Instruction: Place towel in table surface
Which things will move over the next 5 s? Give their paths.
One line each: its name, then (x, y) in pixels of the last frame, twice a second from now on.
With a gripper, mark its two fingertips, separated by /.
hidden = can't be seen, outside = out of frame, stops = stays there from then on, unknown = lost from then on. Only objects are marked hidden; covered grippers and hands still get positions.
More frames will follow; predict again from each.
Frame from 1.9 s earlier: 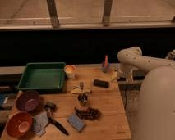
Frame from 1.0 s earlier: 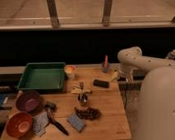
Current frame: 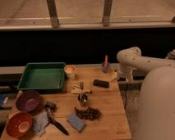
robot's right gripper: (111, 82)/(128, 83) (101, 86)/(118, 83) (79, 95)/(96, 85) (76, 97)/(93, 87) (74, 98)/(90, 86) (56, 108)/(71, 91) (46, 118)/(59, 98) (47, 120)/(60, 100) (39, 122)/(50, 101) (26, 132)/(35, 108) (27, 132)/(36, 108)

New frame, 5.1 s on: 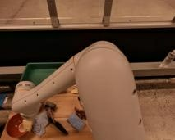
gray-blue towel: (40, 123) (40, 123) (40, 123) (41, 124) (41, 124) (40, 125) (42, 118) (58, 107) (65, 104) (72, 102) (88, 100)
robot's right gripper: (27, 133)/(36, 109) (30, 136)/(39, 113) (31, 138)/(40, 118) (33, 137)/(39, 121) (37, 129)/(38, 127) (35, 127)/(36, 126) (35, 120)/(36, 119) (52, 108)/(53, 106) (63, 102)/(64, 101) (64, 102)/(64, 101) (83, 97)/(84, 96)

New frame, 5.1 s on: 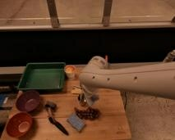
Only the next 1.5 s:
gray-blue towel: (92, 99) (108, 90) (102, 89) (101, 95)
robot's right gripper: (87, 96)/(88, 95) (104, 86)/(105, 86) (96, 88)/(103, 84) (91, 94)/(105, 87)

